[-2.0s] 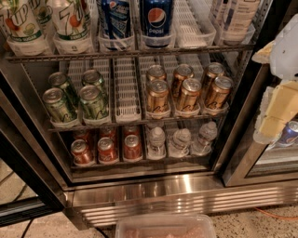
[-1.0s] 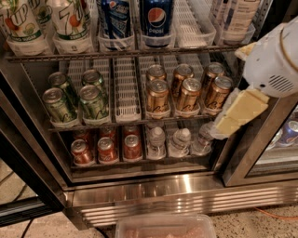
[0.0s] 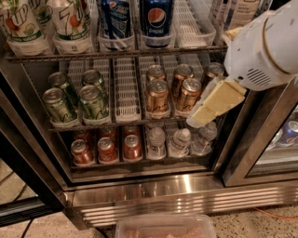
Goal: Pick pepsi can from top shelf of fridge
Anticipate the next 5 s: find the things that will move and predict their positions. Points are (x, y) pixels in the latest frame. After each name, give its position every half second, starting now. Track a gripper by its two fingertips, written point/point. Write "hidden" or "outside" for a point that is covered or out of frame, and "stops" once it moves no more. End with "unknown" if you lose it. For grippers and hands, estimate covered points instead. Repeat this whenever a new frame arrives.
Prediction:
yellow-fingered robot gripper: (192, 123)/(223, 36) (164, 121)/(210, 37) (151, 111)/(206, 35) (145, 97)/(207, 31) (139, 83)/(208, 27) (138, 77)/(208, 29) (136, 73)/(207, 27) (132, 69)/(203, 21) (129, 61)/(199, 10) (132, 51)/(192, 7) (137, 41)/(183, 8)

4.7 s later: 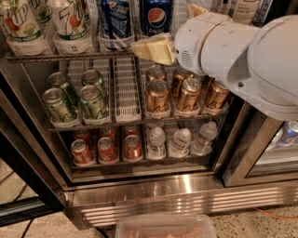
yellow-fingered robot gripper: (133, 47)/(189, 6) (139, 38)/(180, 9) (141, 33)/(176, 10) (138, 34)/(180, 8) (137, 35)/(186, 6) (136, 31)/(186, 4) (130, 23)/(183, 0) (130, 22)/(183, 0) (134, 22)/(186, 2) (137, 21)/(188, 3) (140, 20)/(181, 6)

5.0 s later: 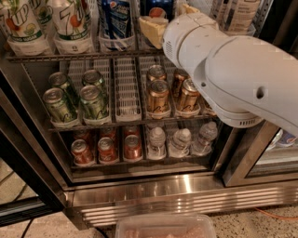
blue Pepsi can: (158, 20) (157, 20) (157, 21) (156, 20) (155, 15) (155, 11) (154, 7) (160, 17) (164, 31) (168, 44) (171, 55)
yellow-fingered robot gripper: (140, 20)/(181, 6) (140, 21)/(179, 7) (139, 21)/(176, 8) (138, 21)/(174, 7) (137, 18)/(172, 2) (137, 12)/(172, 0) (136, 4)/(171, 0) (142, 17)/(179, 5) (145, 36)/(183, 19) (148, 53)/(186, 31) (153, 66)/(188, 39)

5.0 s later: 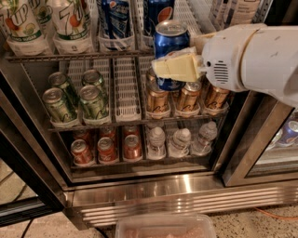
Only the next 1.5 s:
blue Pepsi can: (171, 55) (163, 59) (147, 67) (135, 73)
yellow-fingered robot gripper: (153, 66)/(188, 39) (145, 70)/(179, 44) (131, 79)/(164, 49) (120, 86)/(151, 53)

